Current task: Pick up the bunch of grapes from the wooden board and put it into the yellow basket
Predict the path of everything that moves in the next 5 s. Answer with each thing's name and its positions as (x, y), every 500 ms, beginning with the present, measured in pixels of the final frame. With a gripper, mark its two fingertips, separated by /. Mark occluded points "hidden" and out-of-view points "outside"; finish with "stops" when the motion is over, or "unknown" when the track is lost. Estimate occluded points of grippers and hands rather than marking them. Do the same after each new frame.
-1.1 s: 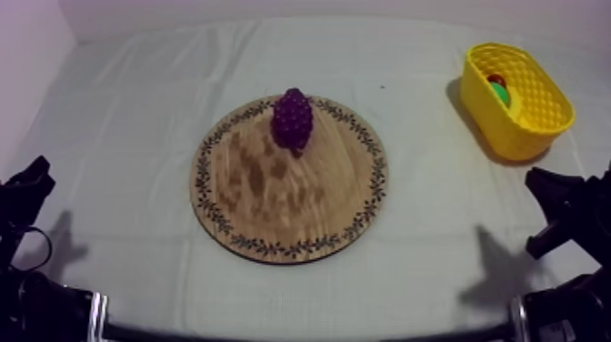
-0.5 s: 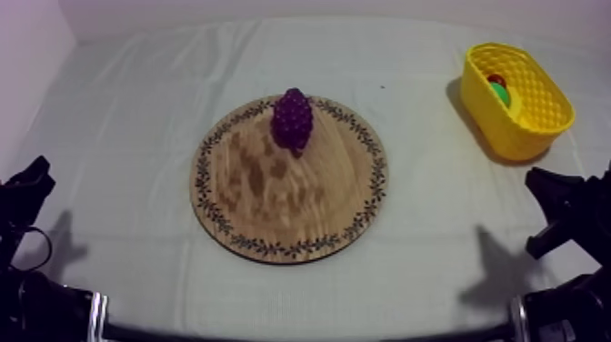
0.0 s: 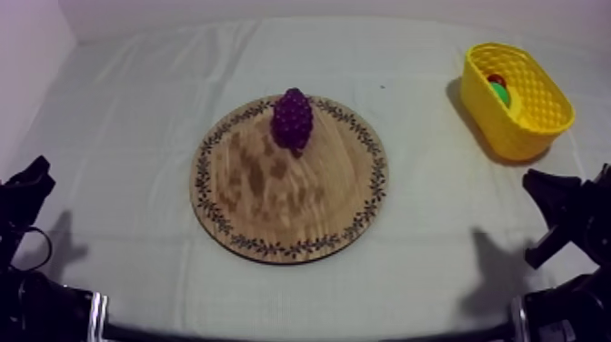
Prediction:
purple grape bunch: (292, 121) (292, 121) (292, 121) (292, 121) (292, 121) (292, 121) (292, 121) (292, 121) (292, 121) (294, 108) (297, 76)
robot's right gripper: (530, 178)/(530, 178) (515, 181)/(515, 181) (502, 118)/(502, 117) (440, 42)/(440, 42) (348, 35)/(349, 34) (304, 42)/(337, 34) (289, 71)/(350, 56) (275, 105)/(330, 88) (270, 117)/(317, 101) (280, 119)/(316, 106) (276, 74)/(316, 60)

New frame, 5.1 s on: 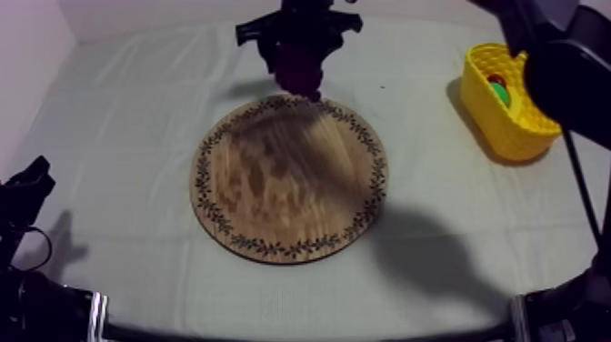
purple grape bunch: (298, 70) (366, 33) (436, 49) (506, 64) (545, 79) (537, 94) (530, 109) (527, 115) stops
robot's right gripper: (279, 63)/(320, 49) (344, 32)/(386, 21) (462, 43)/(500, 37) (525, 59)/(560, 56) (515, 76)/(550, 73) (498, 84)/(546, 80) (523, 55)/(557, 54) (544, 68)/(572, 69) (557, 115)/(572, 114) (557, 169)/(560, 168) (558, 168)/(559, 168)

